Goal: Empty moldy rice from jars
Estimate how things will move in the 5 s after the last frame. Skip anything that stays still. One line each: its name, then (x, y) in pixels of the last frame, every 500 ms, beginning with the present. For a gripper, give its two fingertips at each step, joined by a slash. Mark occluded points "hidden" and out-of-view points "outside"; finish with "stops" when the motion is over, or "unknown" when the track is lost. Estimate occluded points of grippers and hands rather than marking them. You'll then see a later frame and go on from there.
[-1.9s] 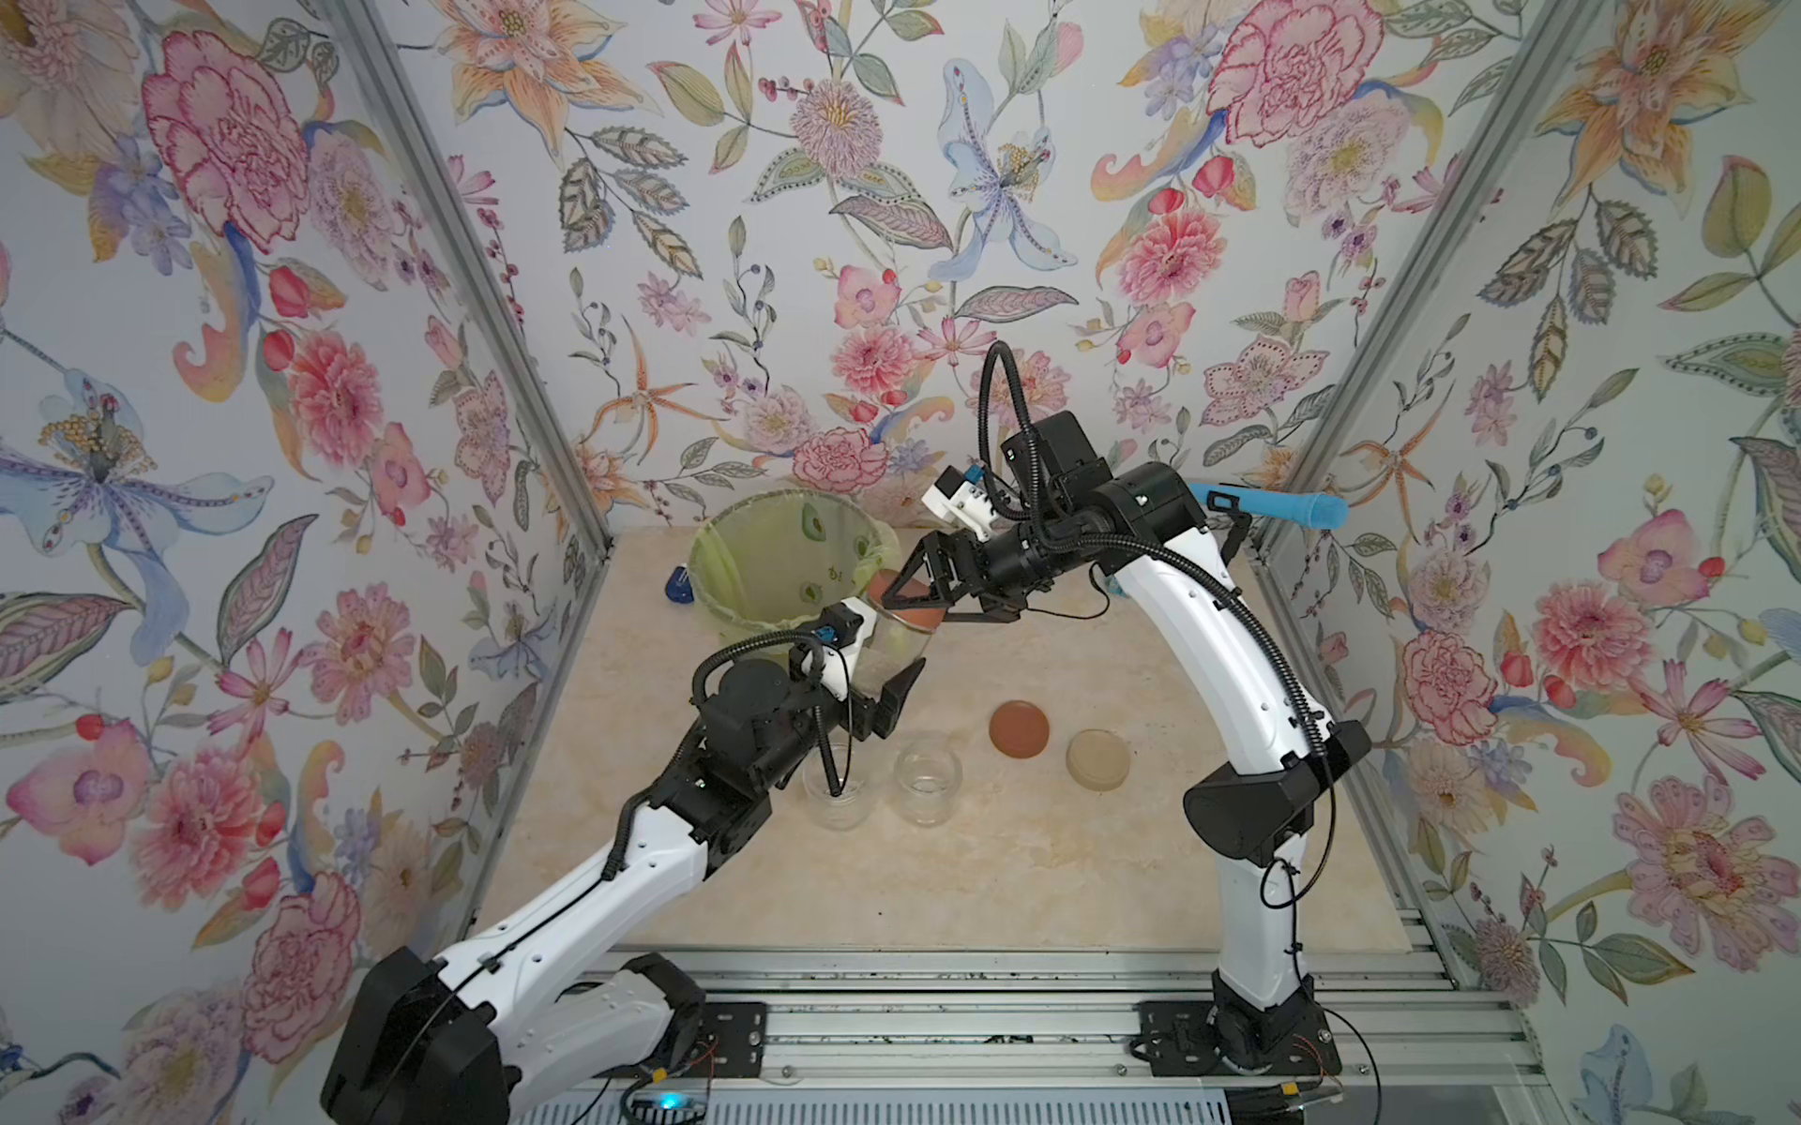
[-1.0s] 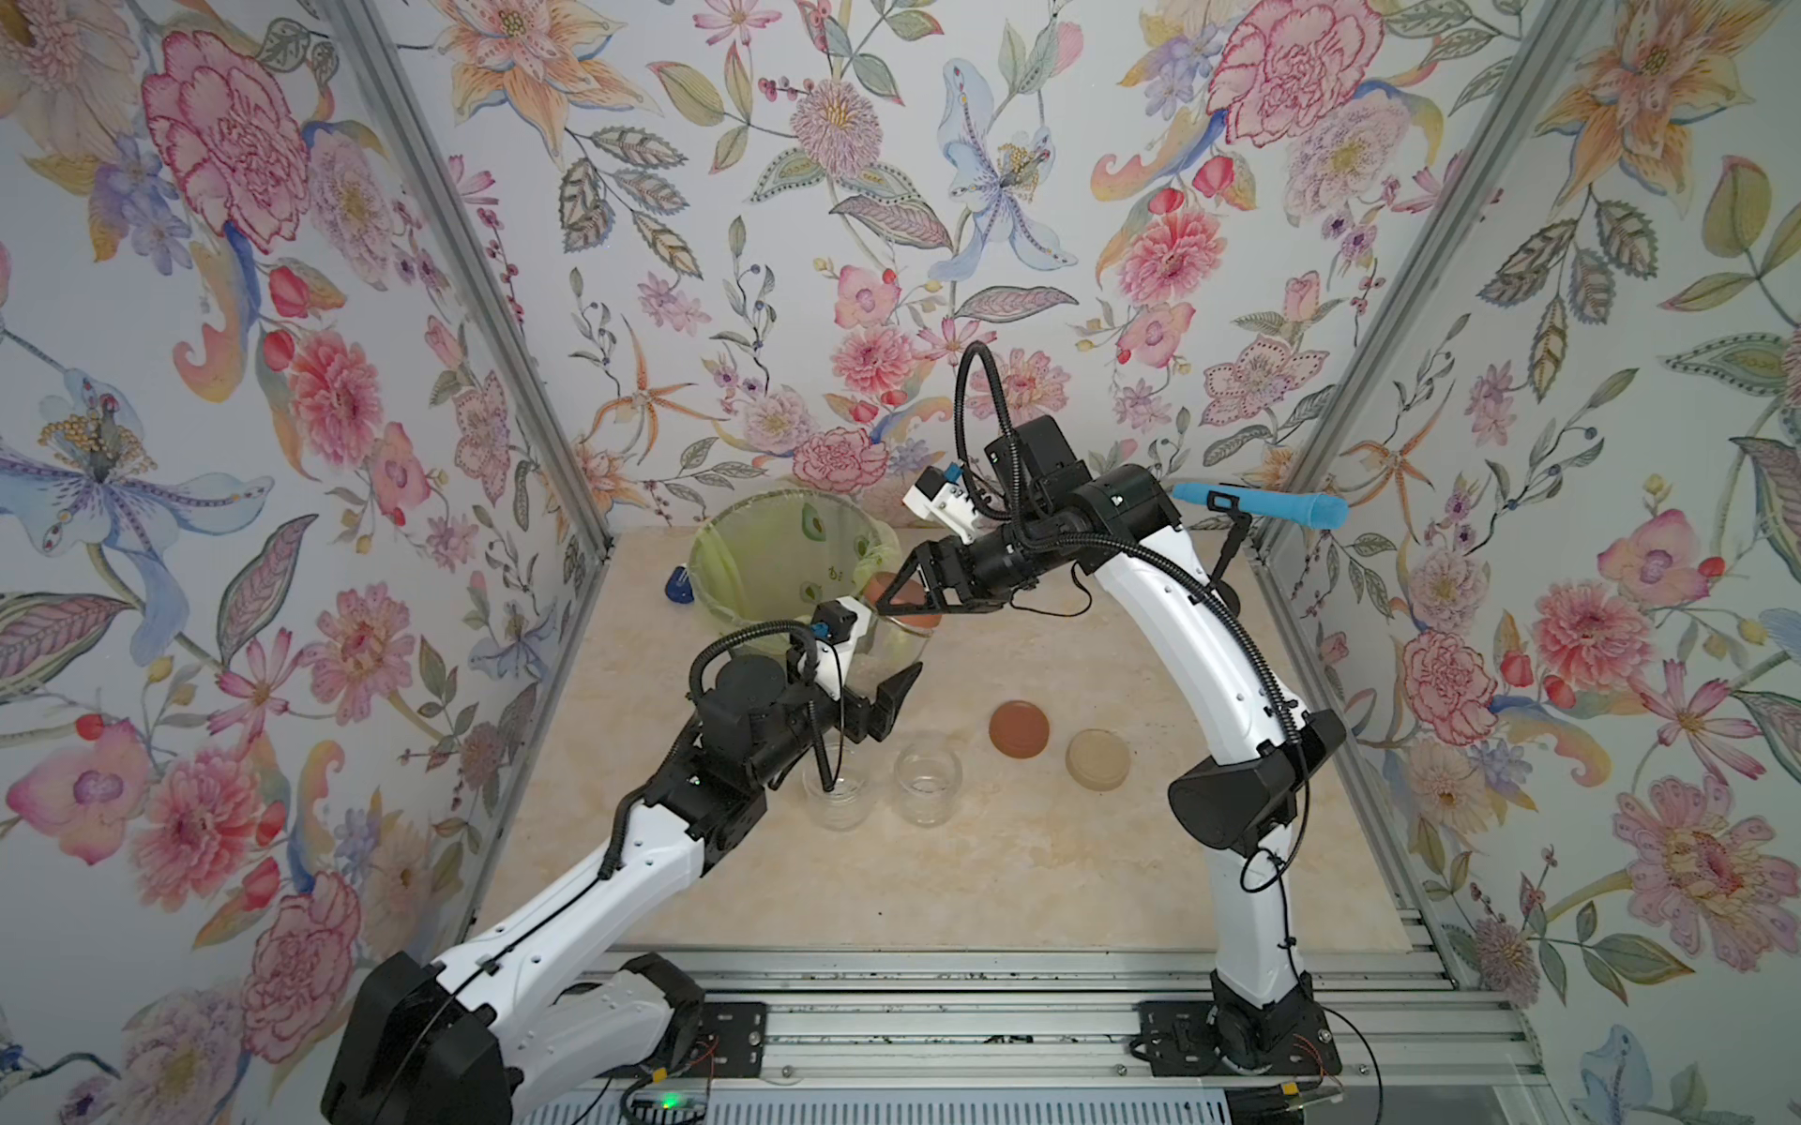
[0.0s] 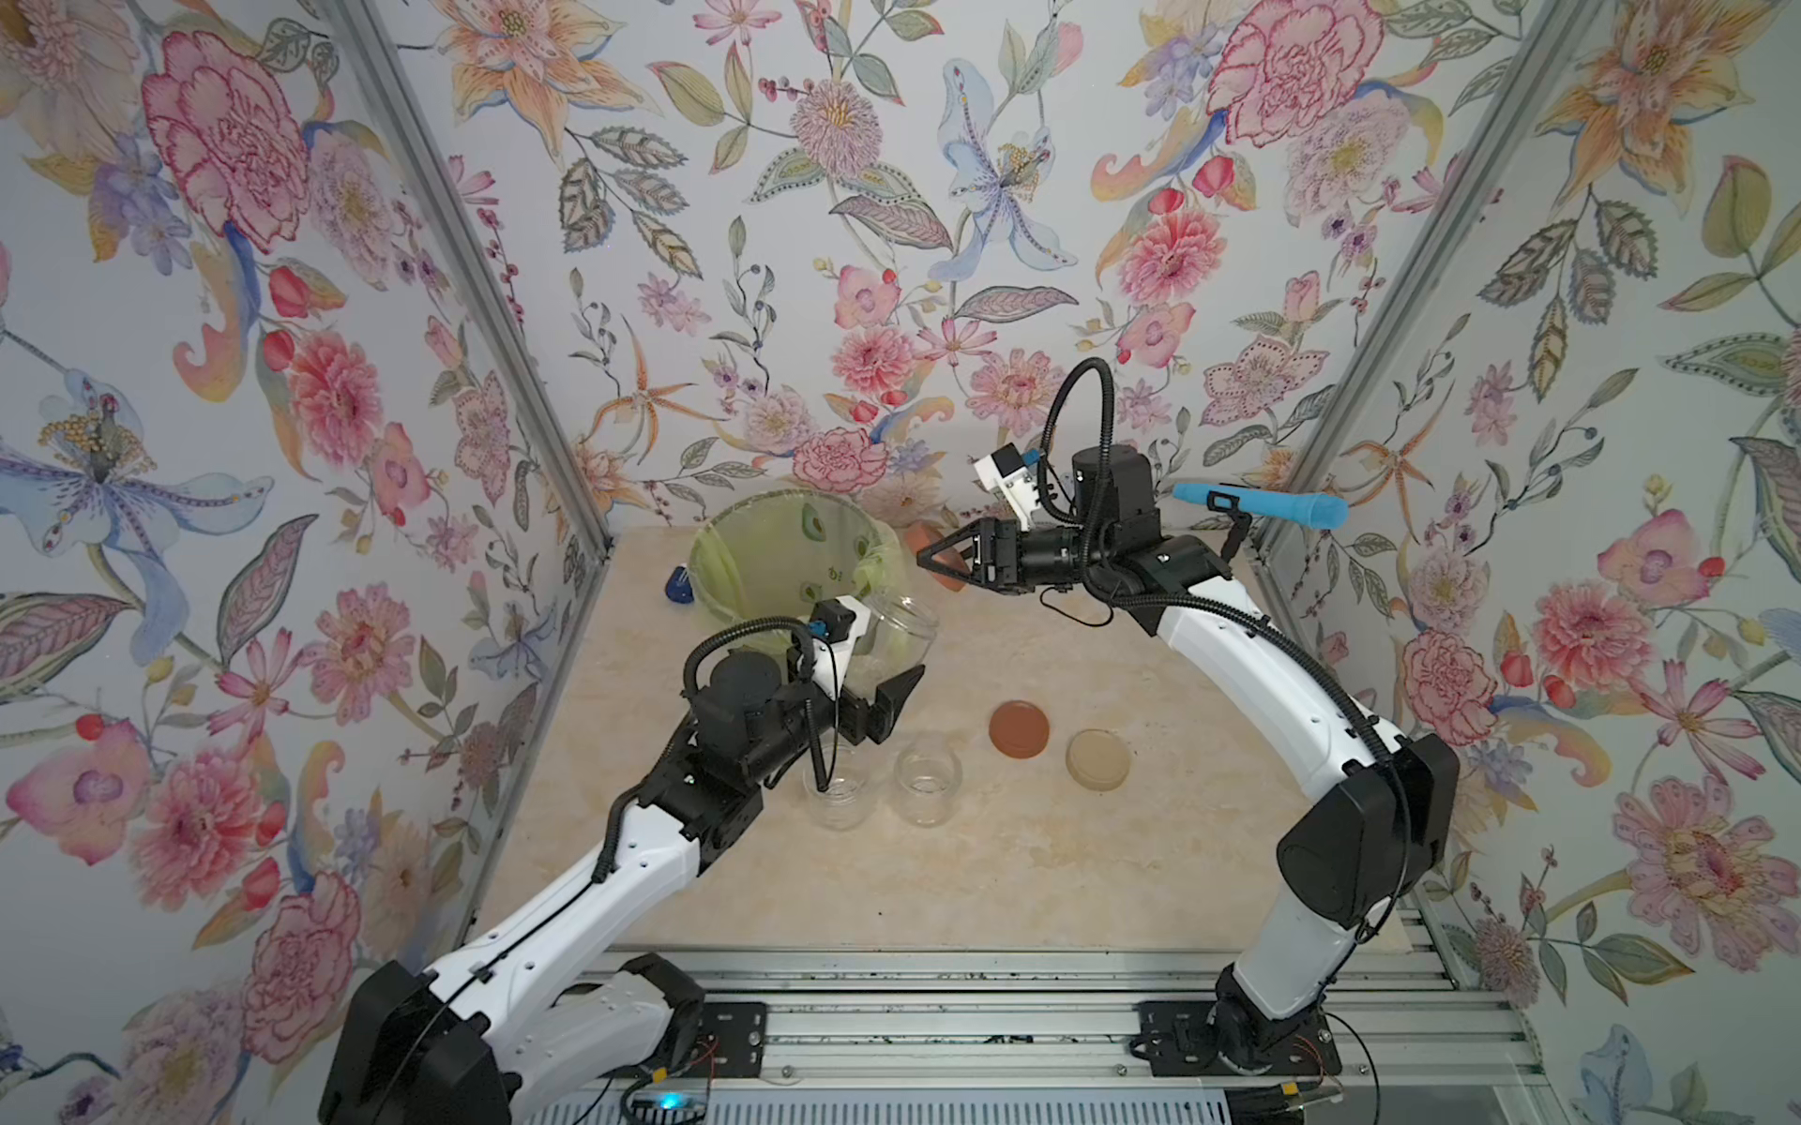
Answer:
clear glass jar: (881, 644) (878, 641) (873, 644) (870, 644) (867, 642) (865, 633) (863, 622) (854, 607) (835, 580) (816, 560) (802, 551)
reddish-brown jar lid: (937, 557) (977, 572) (1033, 627) (1076, 659) (1088, 684) stops
robot's left gripper: (864, 625)/(920, 667) (859, 624)/(916, 666) (853, 627)/(911, 669) (851, 630)/(909, 672) (845, 627)/(905, 668) (840, 621)/(901, 661) (841, 609)/(903, 649) (833, 594)/(896, 633) (809, 569)/(875, 605) (790, 557)/(852, 586) (798, 557)/(852, 575)
robot's right gripper: (920, 558)/(943, 567) (956, 573)/(987, 585) (1013, 630)/(1055, 644) (1049, 657)/(1098, 669) (1065, 692)/(1117, 704) (1065, 686)/(1121, 696) (1044, 659)/(1107, 668) (967, 615)/(1026, 622) (933, 561)/(989, 572) (896, 505)/(946, 521) (824, 533)/(870, 544)

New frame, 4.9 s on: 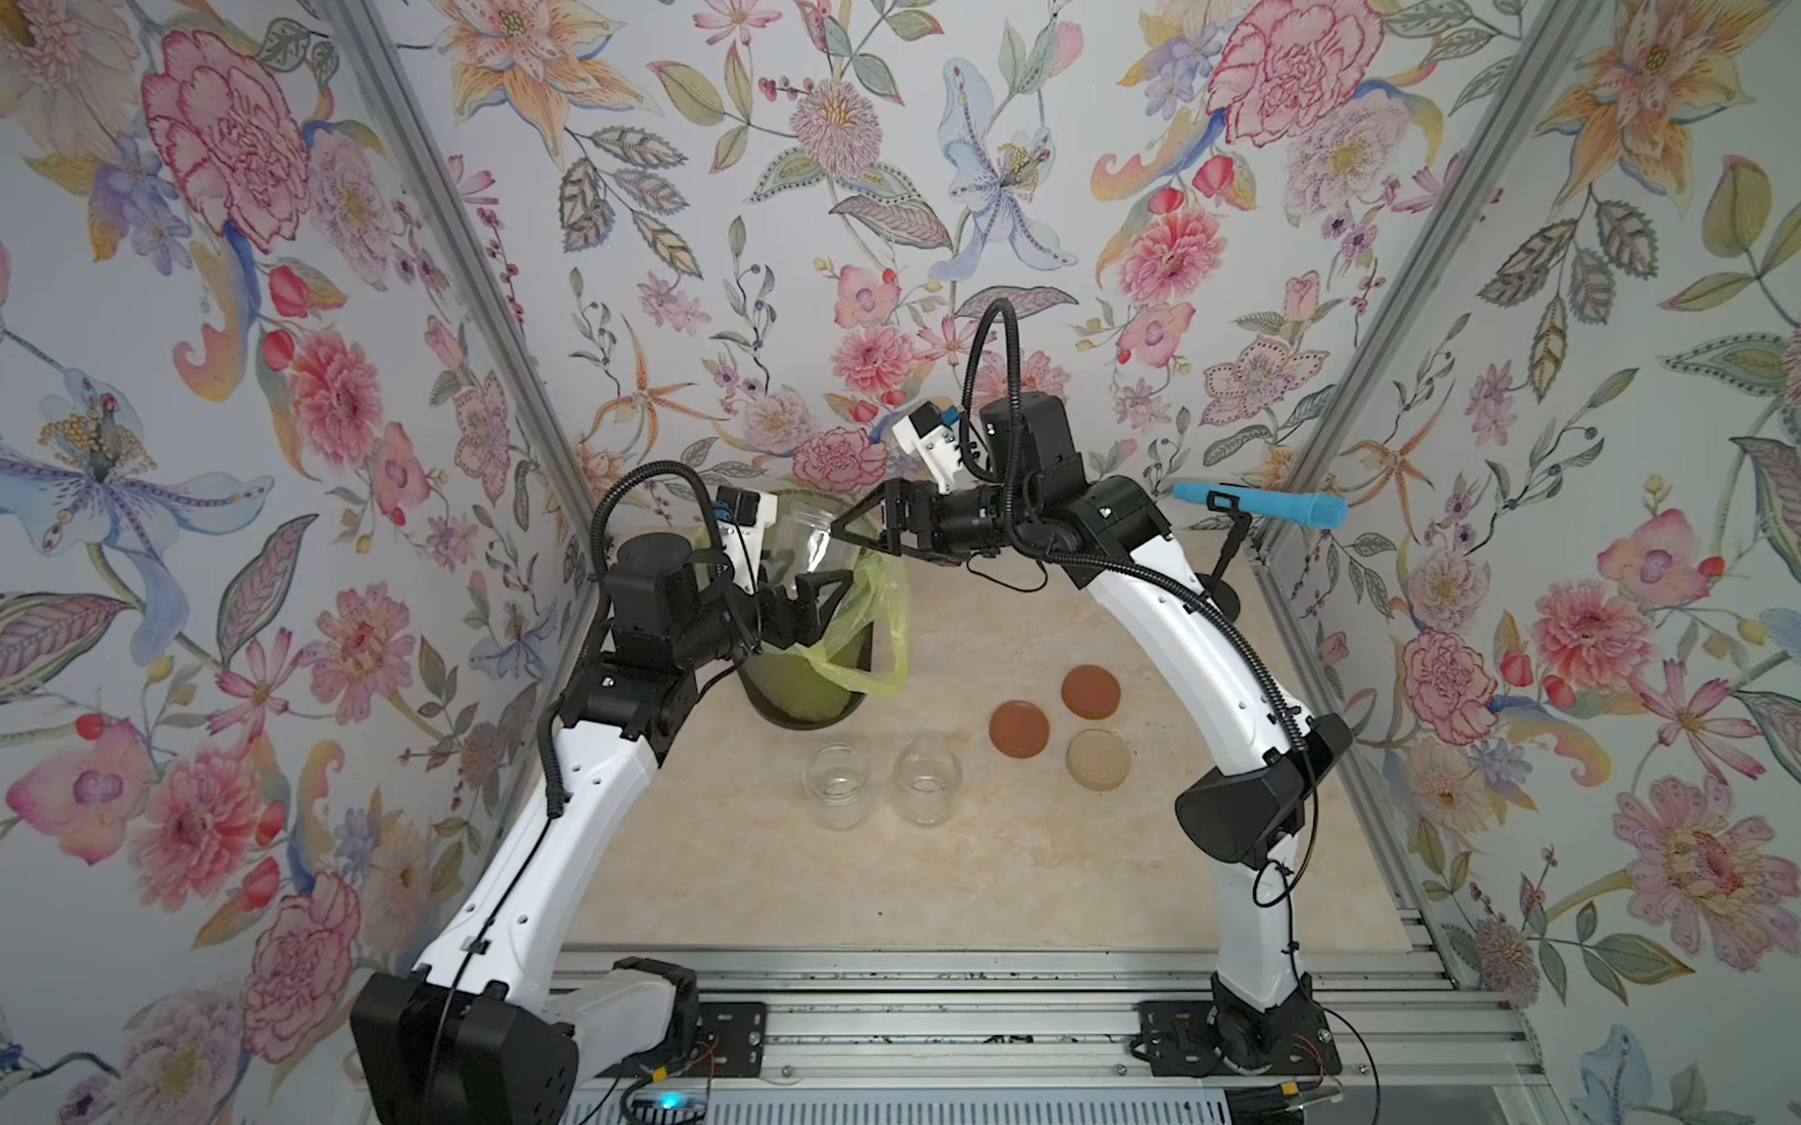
clear glass jar: (802, 551) (802, 548) (800, 548) (797, 551) (792, 551) (786, 542) (785, 529) (774, 529) (768, 546) stops
robot's left gripper: (794, 556)/(849, 576) (806, 550)/(858, 568) (806, 543)/(857, 561) (801, 544)/(856, 564) (773, 531)/(840, 560) (736, 536)/(815, 568) (733, 522)/(813, 554) (727, 514)/(808, 544) stops
robot's right gripper: (835, 529)/(881, 541) (811, 529)/(856, 543) (789, 529)/(827, 544) (790, 530)/(826, 546) (788, 515)/(820, 546) (773, 492)/(794, 544) (768, 470)/(780, 541) (750, 483)/(762, 562) stops

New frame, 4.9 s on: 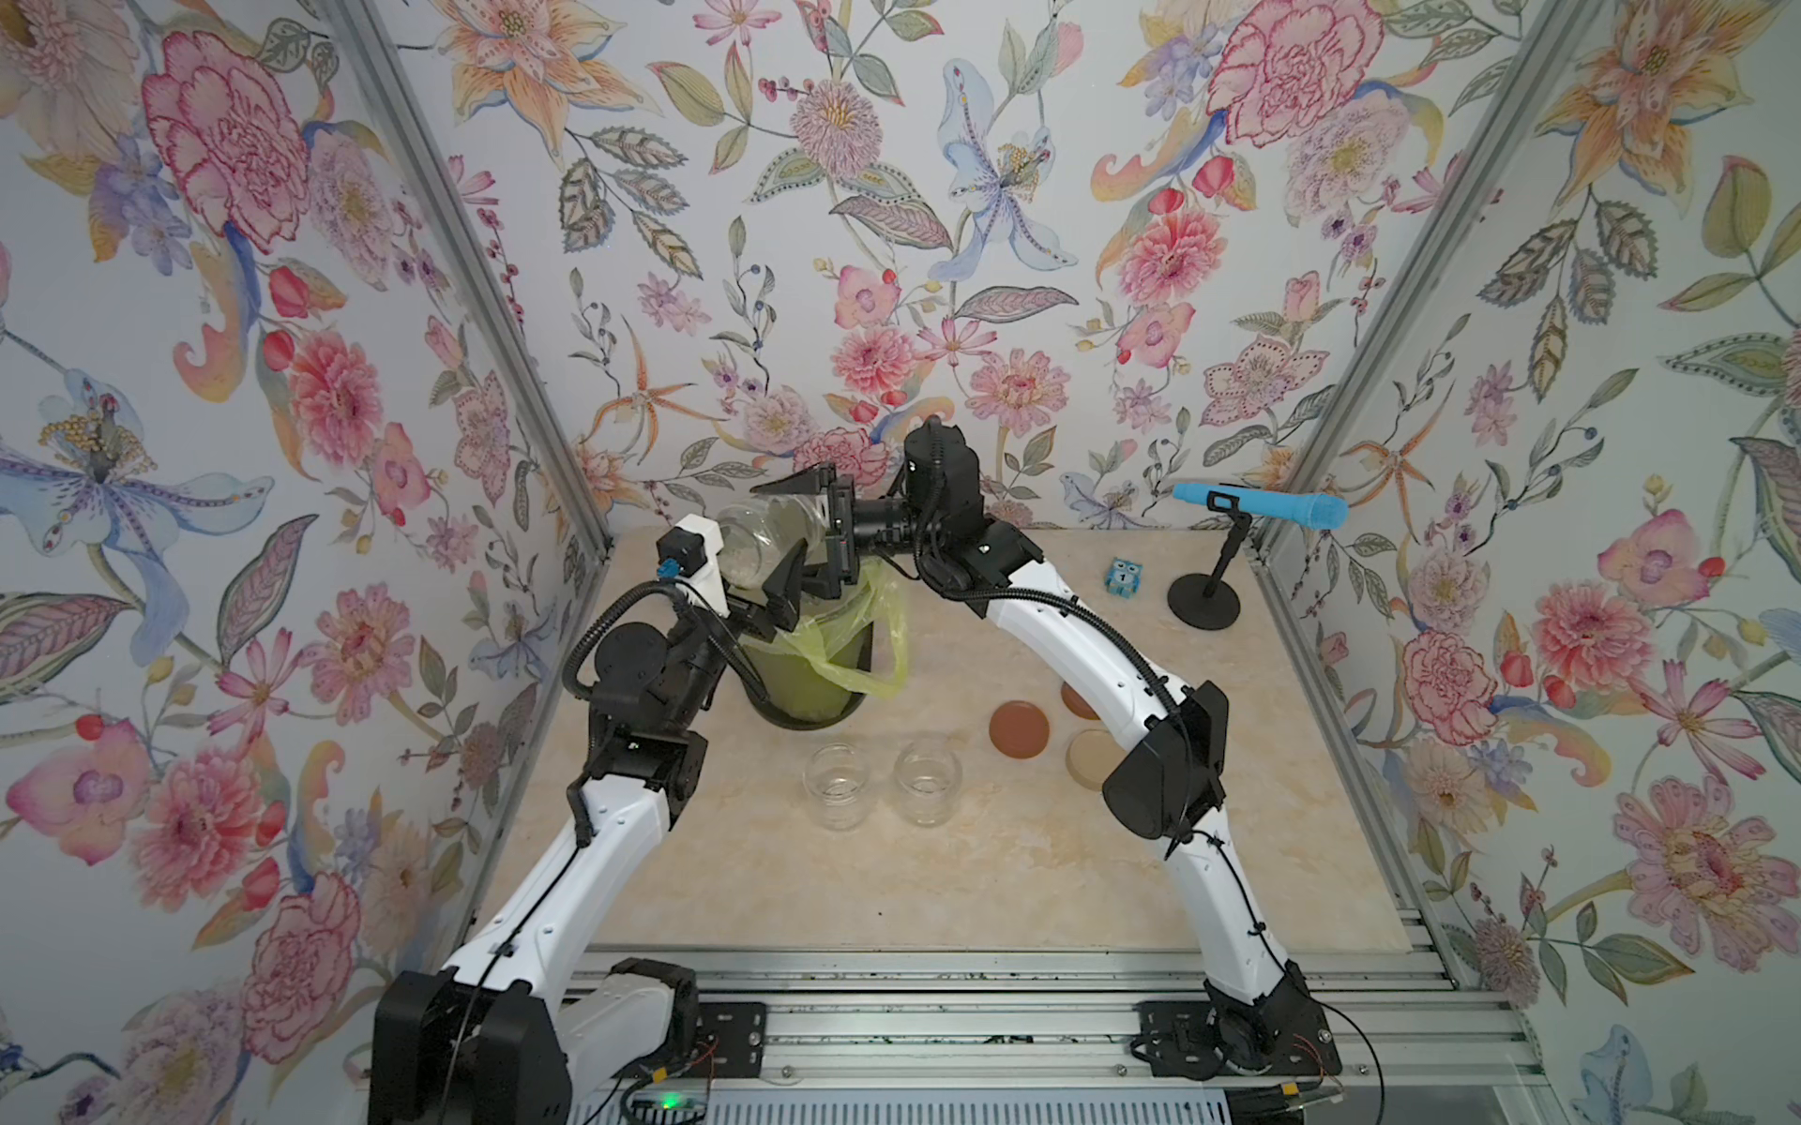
robot's left gripper: (729, 517)/(800, 541) (726, 519)/(796, 538) (726, 510)/(796, 528) (724, 511)/(795, 527) (724, 512)/(794, 525) (718, 502)/(790, 511) (716, 492)/(788, 497) (717, 476)/(788, 473) (735, 544)/(801, 531) (769, 536)/(830, 515) (753, 521)/(791, 481)
robot's right gripper: (750, 494)/(760, 573) (760, 493)/(772, 580) (790, 485)/(802, 567) (828, 464)/(845, 536) (830, 485)/(858, 530) (840, 503)/(882, 523) (828, 528)/(880, 526) (836, 537)/(891, 533) (851, 541)/(907, 537) stops

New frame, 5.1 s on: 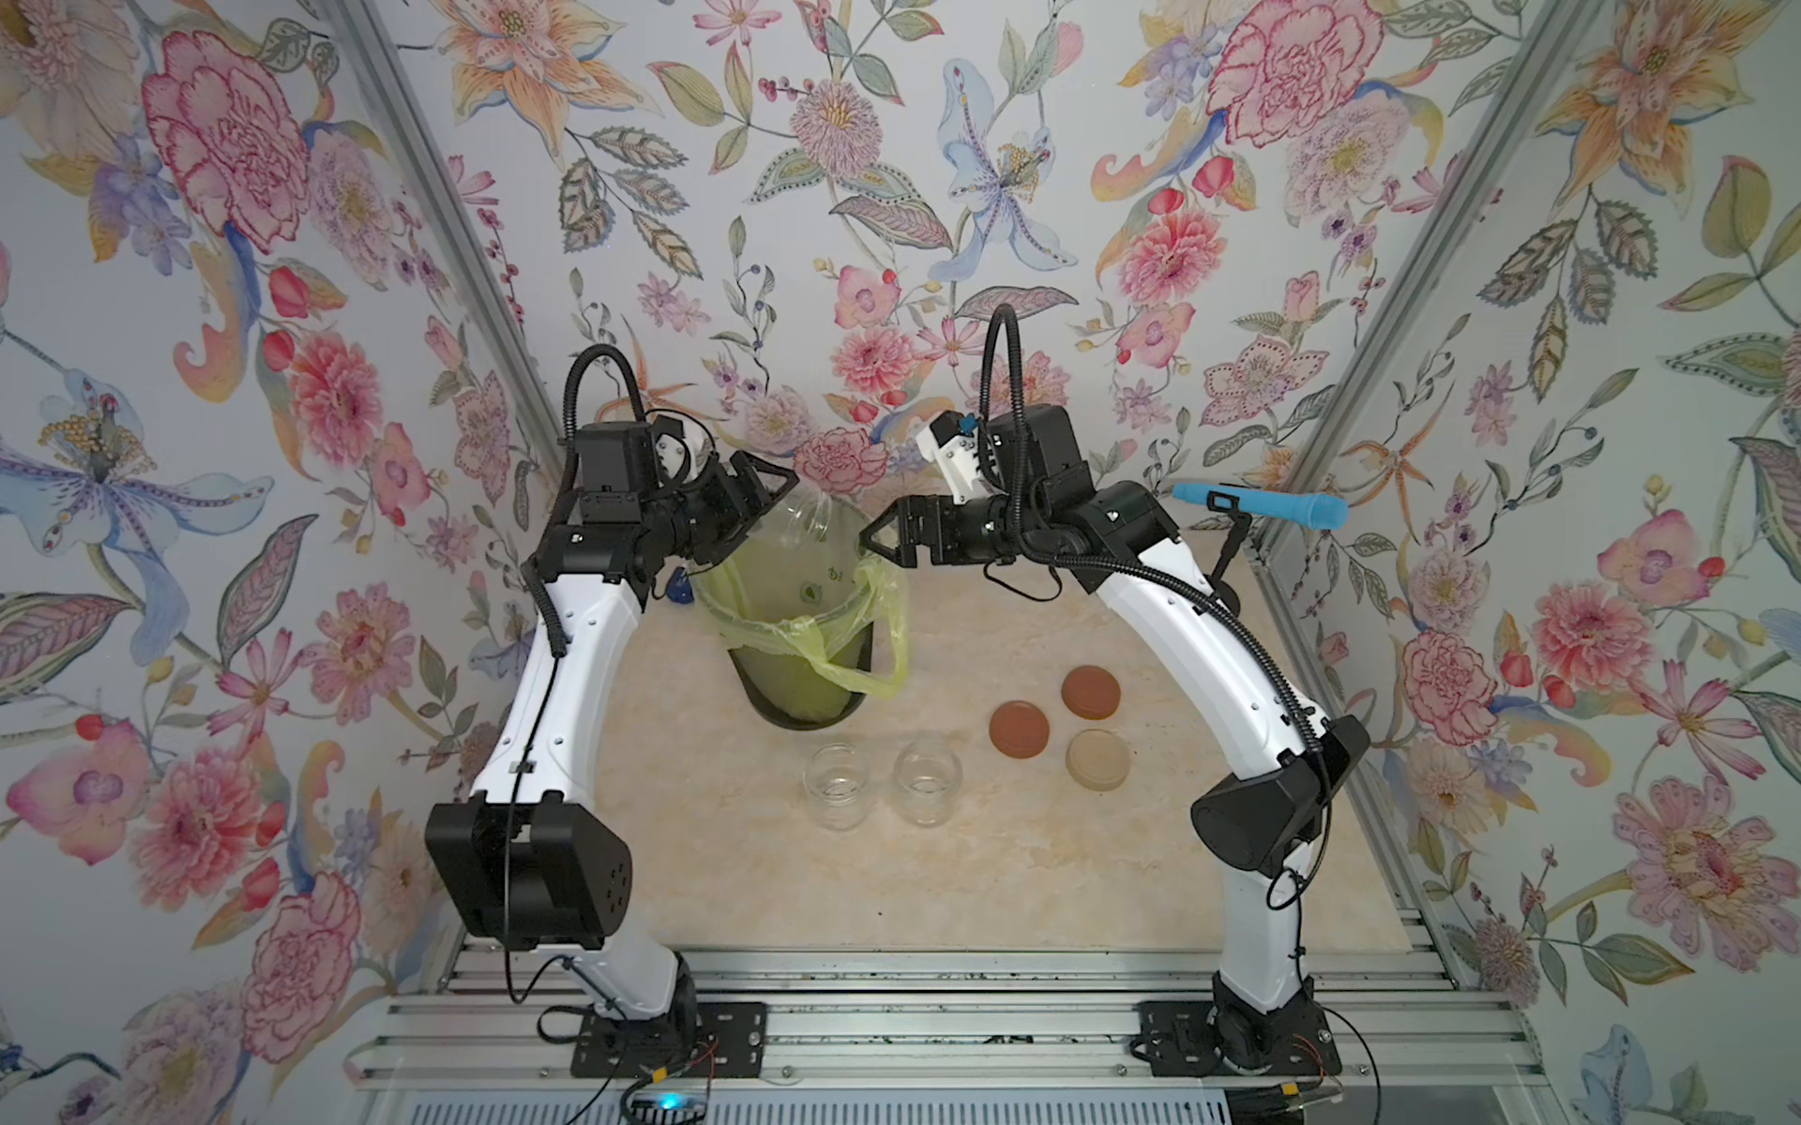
clear glass jar: (796, 534) (799, 523) (754, 484) (794, 526) (791, 526) (779, 532) (783, 538) (792, 541) (804, 544) (817, 547) (831, 550)
robot's left gripper: (758, 517)/(794, 476) (785, 521)/(805, 475) (721, 486)/(778, 458) (734, 514)/(811, 515) (728, 509)/(805, 515) (750, 517)/(826, 532) (750, 524)/(826, 547) (760, 525)/(835, 559) (773, 514)/(846, 556) (801, 517)/(870, 564) (815, 514)/(883, 563)
robot's right gripper: (862, 539)/(918, 539) (862, 539)/(918, 539) (862, 541)/(919, 541) (894, 543)/(952, 549) (893, 539)/(950, 548) (883, 512)/(934, 537) (865, 501)/(907, 546) (849, 494)/(882, 558) (835, 495)/(865, 572) (826, 494)/(855, 574) (813, 508)/(843, 582)

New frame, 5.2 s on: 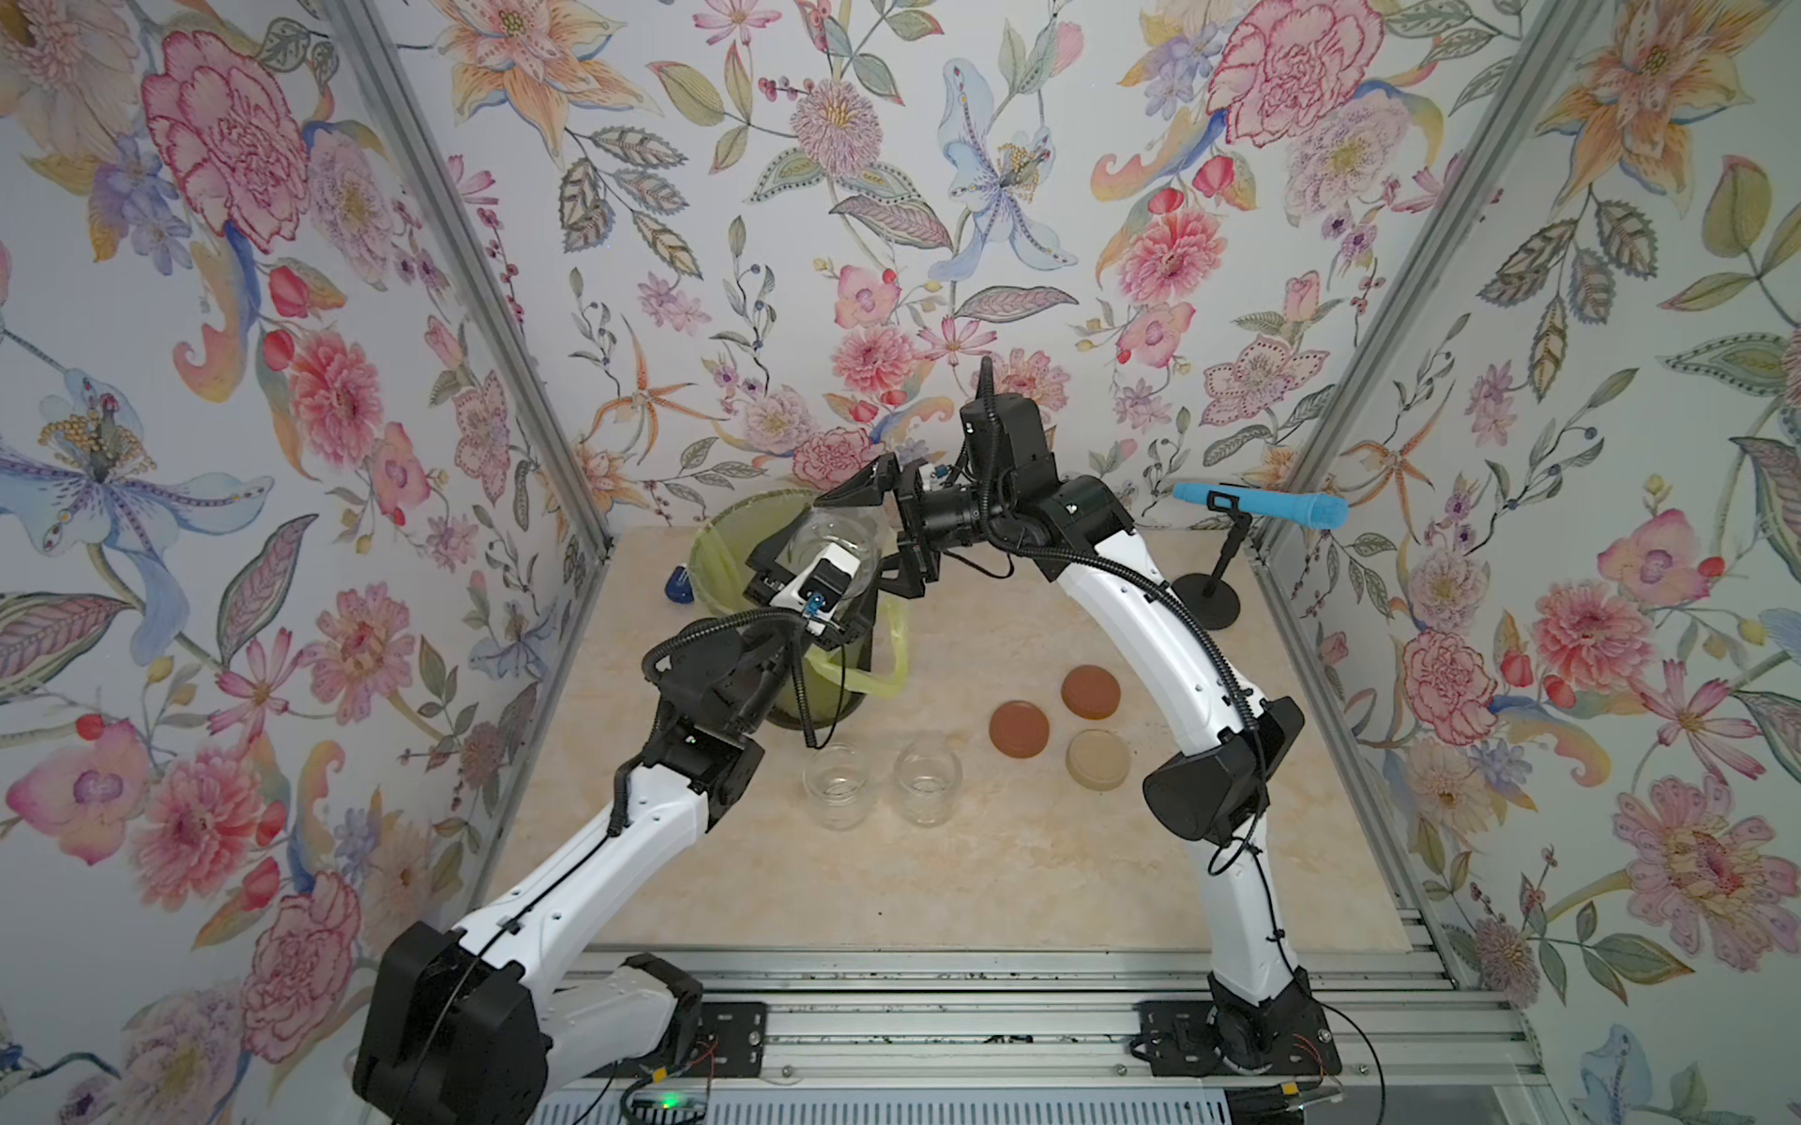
clear glass jar: (836, 551) (836, 551) (844, 543) (872, 526) (884, 534) (923, 515) (958, 570) (973, 620) (966, 653) (961, 670) (956, 676)
robot's left gripper: (814, 513)/(882, 562) (803, 507)/(883, 559) (797, 512)/(879, 562) (773, 517)/(863, 564) (768, 535)/(856, 578) (758, 563)/(845, 606) (753, 593)/(838, 634) (754, 624)/(836, 662) stops
robot's right gripper: (815, 507)/(842, 576) (814, 507)/(842, 575) (826, 500)/(853, 565) (857, 485)/(882, 546) (871, 503)/(901, 551) (906, 483)/(938, 525) (937, 525)/(982, 549) (947, 595)/(1000, 599) (940, 619)/(994, 609) (940, 656)/(993, 645) (936, 665)/(989, 654)

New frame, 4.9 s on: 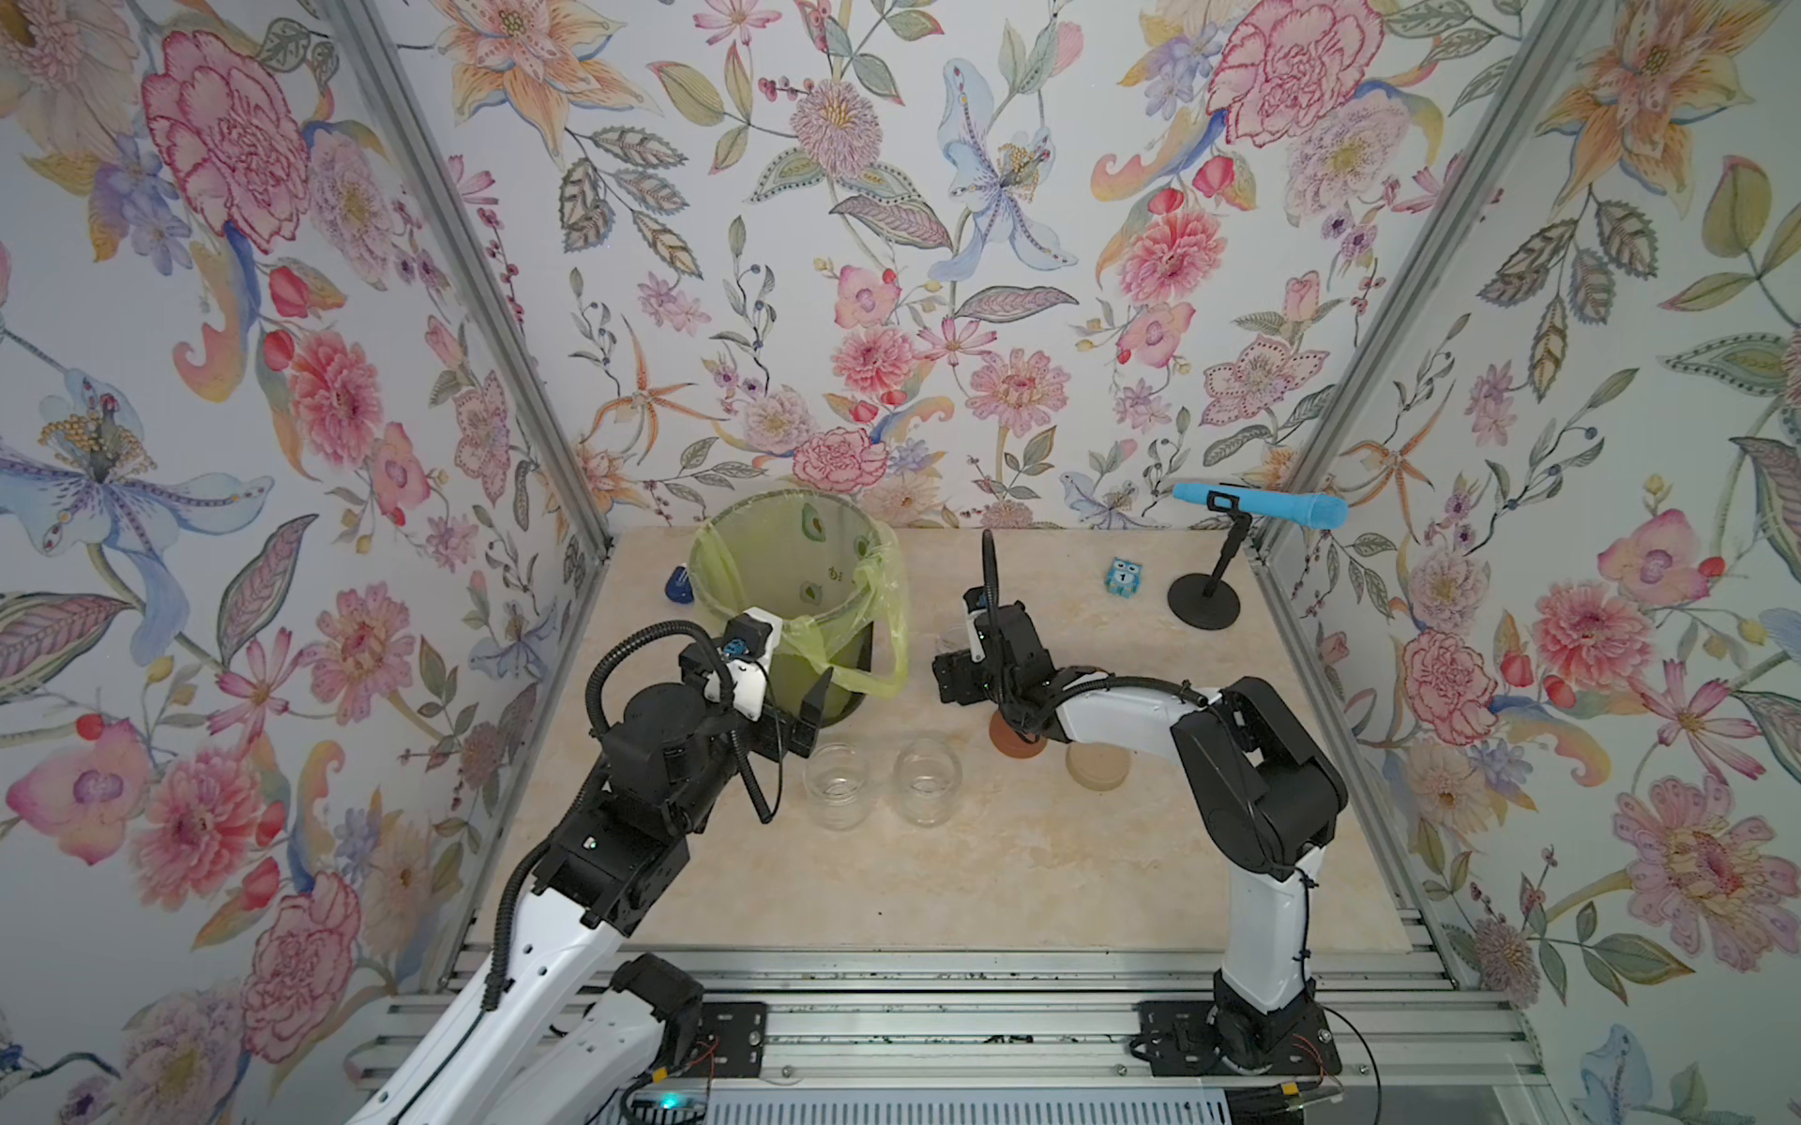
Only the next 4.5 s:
robot's left gripper: (749, 635)/(831, 672) (742, 636)/(825, 673) (738, 638)/(822, 674) (714, 656)/(799, 684) (673, 706)/(756, 711) (640, 725)/(721, 719) (656, 719)/(733, 721) (644, 691)/(721, 692) stops
robot's right gripper: (936, 665)/(989, 653) (930, 670)/(990, 657) (926, 659)/(989, 645) (970, 634)/(1038, 623) (1111, 679)/(1183, 684) (1167, 715)/(1240, 727) (1172, 704)/(1243, 718) (1150, 696)/(1220, 702) stops

